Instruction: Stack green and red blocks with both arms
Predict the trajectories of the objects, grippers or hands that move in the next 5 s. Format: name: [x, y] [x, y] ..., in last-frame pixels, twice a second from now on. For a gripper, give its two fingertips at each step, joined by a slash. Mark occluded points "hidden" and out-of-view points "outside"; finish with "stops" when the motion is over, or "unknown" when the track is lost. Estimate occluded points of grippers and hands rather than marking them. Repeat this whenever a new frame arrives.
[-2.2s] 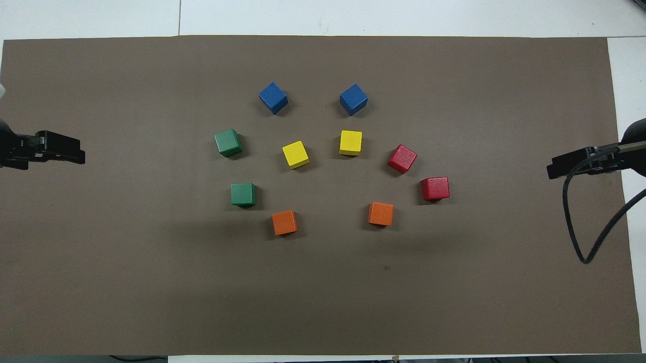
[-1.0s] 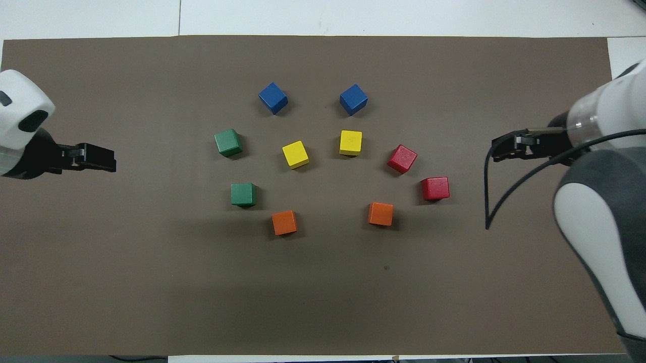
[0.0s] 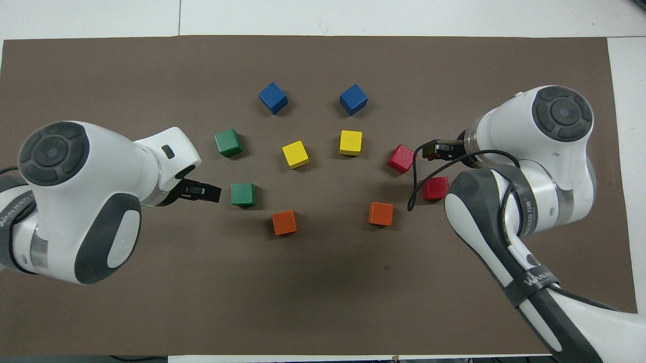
green block: [242, 195] [242, 195] [242, 195] [244, 196] [246, 197] [240, 193] [163, 186] [97, 188] [89, 193] stops
red block: [435, 189] [435, 189] [435, 189] [466, 180] [503, 170] [515, 171] [515, 169] [517, 168] hidden hidden hidden
robot's left gripper: [221, 202]/[180, 196] [232, 200]/[193, 195] [255, 195]/[218, 189] [259, 195]/[224, 189] [261, 196]/[229, 191] [250, 192]/[231, 190] [166, 174]/[145, 173] [99, 189]/[78, 190] [98, 192]/[79, 193] [100, 190]/[72, 191] [95, 158]/[57, 157]
robot's right gripper: [467, 164]/[428, 165] [460, 173]/[423, 175] [457, 181]/[421, 184] [448, 182]/[428, 183] [515, 162]/[494, 165] [526, 162]/[505, 165] [526, 162]/[504, 165] [567, 158]/[529, 162] [519, 132]/[475, 129] [439, 135]/[400, 129] [438, 139]/[402, 123]

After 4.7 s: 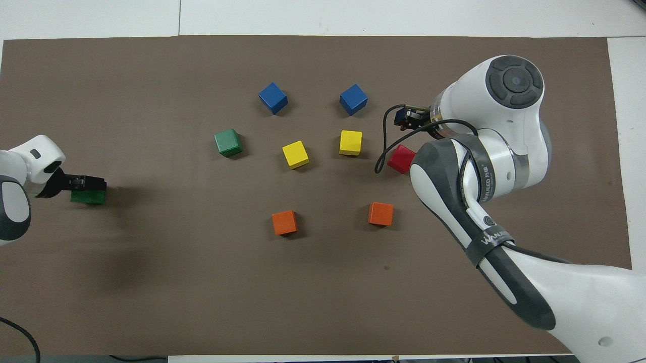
green block: [228, 143] [228, 143] [228, 143] [228, 143] [230, 143] [220, 140] [149, 139] [66, 162] [68, 175] [74, 183] [70, 187]
red block: [402, 158] [402, 158] [402, 158] [402, 158] [403, 158] [420, 155] [503, 146] [547, 160] [535, 168] [531, 173] [532, 173]
robot's left gripper: [96, 183]/[61, 183] [137, 143]/[97, 145] [215, 139]/[177, 149] [238, 136]/[204, 148] [240, 142]/[211, 155] [233, 142]/[215, 151] [156, 143]/[133, 146] [71, 173]/[48, 172] [80, 185]/[58, 183] [83, 193]/[62, 192] [79, 196]/[58, 195]
robot's right gripper: [442, 137]/[405, 125] [434, 139]/[400, 122] [427, 145]/[395, 129] [421, 152]/[388, 137] [419, 160]/[387, 146] [428, 153]/[408, 146] [512, 137]/[488, 134] [558, 153]/[535, 153] [544, 161]/[522, 162] [540, 169]/[518, 171] [539, 169]/[518, 172]

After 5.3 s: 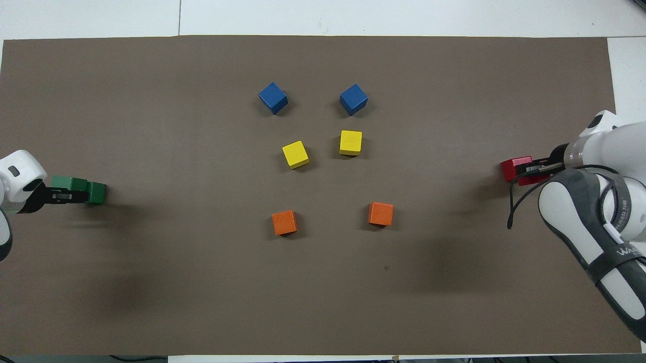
robot's left gripper: [79, 196]/[58, 195] [92, 195]/[56, 193] [73, 182]/[34, 178] [24, 163]/outside [18, 165]/outside [25, 165]/outside [27, 170]/outside [50, 166]/outside [59, 161]/[3, 165] stops
robot's right gripper: [540, 165]/[519, 169] [539, 163]/[518, 167] [539, 163]/[518, 167] [540, 162]/[518, 165] [540, 162]/[518, 166] [540, 162]/[518, 166] [539, 162]/[518, 165] [544, 163]/[508, 170] [547, 162]/[510, 167] [575, 162]/[529, 166] [638, 185]/[581, 190]

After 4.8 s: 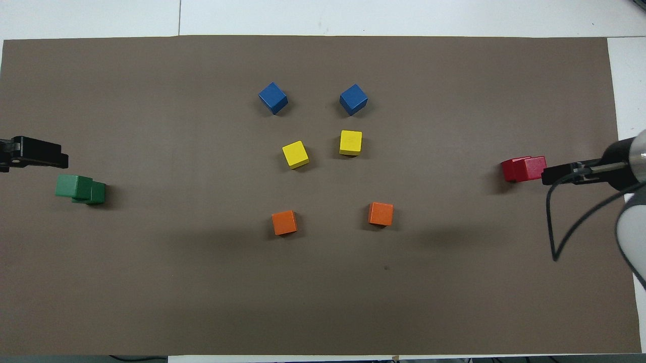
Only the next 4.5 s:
robot's right gripper: [619, 184]/[565, 189] [632, 180]/[577, 185] [632, 168]/[576, 173] [629, 164]/[572, 170] [638, 161]/[581, 166] [641, 160]/[583, 165] [630, 163]/[574, 166] [641, 166]/[583, 169] outside/[595, 162] outside/[596, 161]

